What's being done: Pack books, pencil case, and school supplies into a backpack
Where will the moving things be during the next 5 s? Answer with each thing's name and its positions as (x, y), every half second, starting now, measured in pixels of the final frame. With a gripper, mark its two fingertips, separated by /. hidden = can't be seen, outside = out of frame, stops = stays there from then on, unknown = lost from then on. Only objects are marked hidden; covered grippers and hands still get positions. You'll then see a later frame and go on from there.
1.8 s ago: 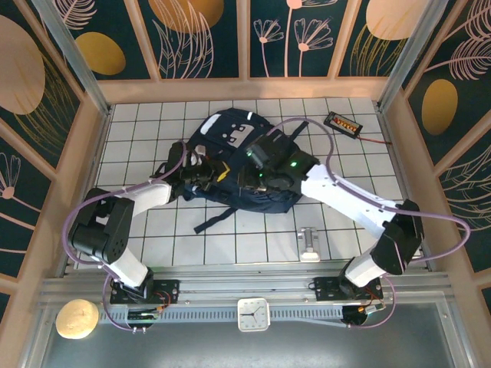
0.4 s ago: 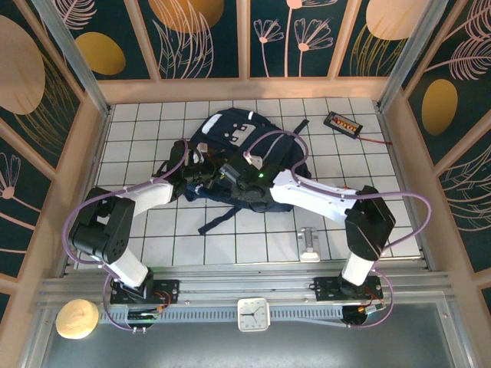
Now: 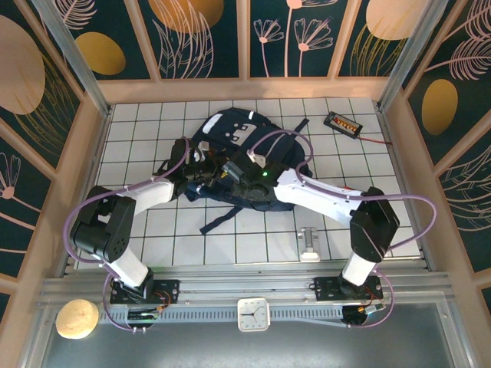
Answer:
navy blue backpack: (245, 162) (245, 162) (245, 162) (241, 163) (238, 163) (235, 163) (232, 163) (231, 164) (227, 166) (218, 166) (214, 166)
left gripper: (229, 165)/(229, 169) (229, 165)/(229, 169) (229, 164)/(229, 168) (226, 169)/(225, 172) (220, 171)/(216, 180) (218, 172)/(211, 186) (225, 170)/(222, 182) (220, 181)/(220, 184) (205, 183)/(204, 185) (197, 181)/(189, 194) (195, 176)/(183, 202)
right gripper: (232, 189)/(235, 192) (232, 187)/(235, 190) (232, 187)/(235, 190) (255, 189)/(257, 192) (252, 186)/(253, 190) (246, 185)/(247, 189) (236, 189)/(238, 192) (241, 185)/(242, 189) (257, 170)/(259, 174) (235, 174)/(236, 178) (219, 177)/(219, 181)

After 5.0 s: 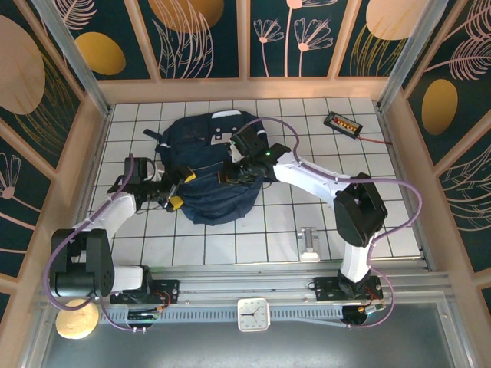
navy blue backpack: (214, 166) (214, 164) (212, 166) (209, 164) (203, 167) stops
left gripper: (195, 176)/(183, 202) (189, 185)/(184, 194) (187, 184)/(184, 189) (182, 182)/(181, 185) (184, 182)/(157, 199) (189, 185)/(169, 204) (195, 187)/(180, 210) (194, 186)/(180, 212) (192, 189)/(180, 215) (199, 194)/(189, 220) (202, 199)/(195, 222)
right gripper: (219, 177)/(219, 181) (220, 182)/(221, 186) (237, 178)/(239, 181) (249, 163)/(252, 165) (251, 146)/(254, 151) (248, 155)/(248, 164) (245, 165)/(242, 178) (245, 169)/(242, 181) (244, 173)/(241, 182) (237, 180)/(236, 185) (234, 181)/(233, 185)

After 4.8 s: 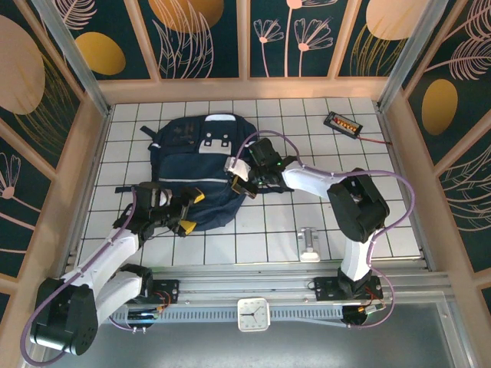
left gripper: (204, 196)/(196, 224) (199, 204)/(194, 220) (194, 211)/(191, 216) (191, 209)/(189, 213) (193, 200)/(183, 221) (173, 159)/(150, 156) (154, 166)/(115, 178) (150, 170)/(106, 186) (153, 166)/(112, 181) (162, 161)/(122, 171) (163, 163)/(123, 173)
right gripper: (233, 184)/(232, 188) (235, 178)/(234, 182) (236, 171)/(235, 175) (235, 163)/(234, 167) (250, 149)/(249, 154) (292, 120)/(292, 132) (319, 150)/(317, 161) (324, 168)/(322, 179) stops

